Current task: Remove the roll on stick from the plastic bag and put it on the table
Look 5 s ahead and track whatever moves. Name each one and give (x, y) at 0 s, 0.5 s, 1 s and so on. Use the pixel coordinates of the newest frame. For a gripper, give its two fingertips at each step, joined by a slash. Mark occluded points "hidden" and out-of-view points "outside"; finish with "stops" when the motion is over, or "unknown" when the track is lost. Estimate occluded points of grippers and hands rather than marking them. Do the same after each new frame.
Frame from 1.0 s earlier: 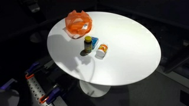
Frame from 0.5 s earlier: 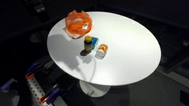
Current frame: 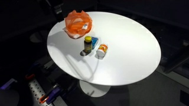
gripper: (61, 22)/(50, 16) (70, 22)/(59, 17) (74, 17)/(62, 13) (77, 19)/(66, 15) (80, 21)/(70, 16) (81, 22)/(70, 18) (83, 23)/(72, 21) (83, 24)/(72, 22) (83, 25)/(73, 24) (85, 26)/(75, 24) (86, 27)/(77, 26)

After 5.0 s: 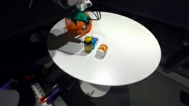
white and blue roll-on stick: (84, 27) (84, 27) (84, 26) (83, 25) (81, 23) (80, 21) (80, 22) (76, 27) (74, 34) (76, 41) (77, 46)
orange plastic bag: (78, 24) (78, 24) (78, 23) (78, 23) (78, 23) (80, 24) (84, 25) (85, 27) stops
gripper: (86, 27)/(77, 26) (87, 28)/(78, 26) (86, 28)/(81, 27) (86, 27)/(81, 26) (84, 25)/(79, 24) (83, 22)/(78, 20) (85, 25)/(79, 23) (79, 29)/(73, 27) (76, 36)/(70, 34) (78, 44)/(72, 41) (82, 50)/(74, 45)

